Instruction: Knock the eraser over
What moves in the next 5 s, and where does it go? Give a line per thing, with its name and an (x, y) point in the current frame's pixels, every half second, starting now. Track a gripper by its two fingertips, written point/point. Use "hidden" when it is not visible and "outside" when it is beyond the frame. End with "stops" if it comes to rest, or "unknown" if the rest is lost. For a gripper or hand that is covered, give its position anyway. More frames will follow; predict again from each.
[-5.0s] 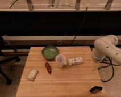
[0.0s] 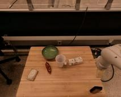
robot's right gripper: (97, 78)/(93, 63) (97, 79)/(94, 63) (97, 79)/(94, 64) (98, 79)/(95, 65) (98, 79)/(95, 67) (98, 79)/(96, 70) (97, 78)/(97, 73) (97, 78)/(97, 76) (97, 79)/(97, 77) (98, 84)/(97, 82) (102, 90)/(101, 87)

